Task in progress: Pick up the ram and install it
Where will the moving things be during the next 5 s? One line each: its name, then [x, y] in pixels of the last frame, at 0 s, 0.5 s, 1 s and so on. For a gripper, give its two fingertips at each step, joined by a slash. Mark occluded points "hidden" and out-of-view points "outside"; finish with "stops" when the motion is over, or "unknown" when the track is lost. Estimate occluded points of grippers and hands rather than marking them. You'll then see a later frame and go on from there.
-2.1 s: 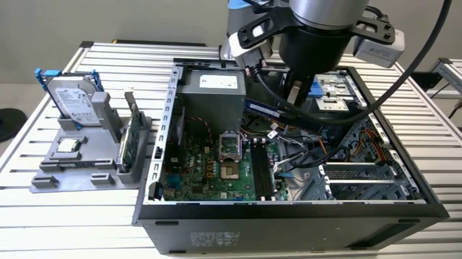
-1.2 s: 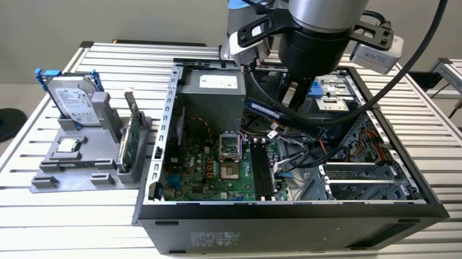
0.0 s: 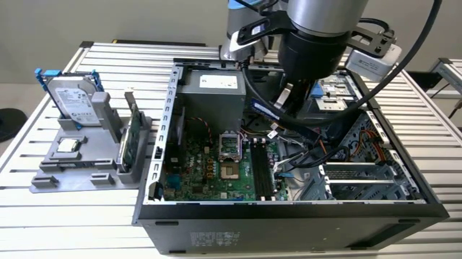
RAM stick: [284, 122] [285, 123] [285, 125] [285, 126] [286, 128] [286, 129] stops

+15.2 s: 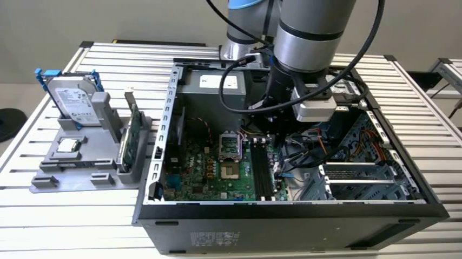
RAM stick: [278, 145] [276, 149] [275, 152] [274, 155] [273, 157] [273, 158] [273, 158] [272, 161] [272, 163] stops
gripper: [277, 144]/[277, 144] [276, 147]/[276, 147] [275, 150]/[275, 150] [274, 153]/[274, 153] [274, 155]/[274, 155] [274, 155]/[274, 155] [274, 155]/[274, 155] [274, 158]/[274, 158] [273, 161]/[273, 161] [272, 163]/[272, 163] [272, 165]/[272, 165]

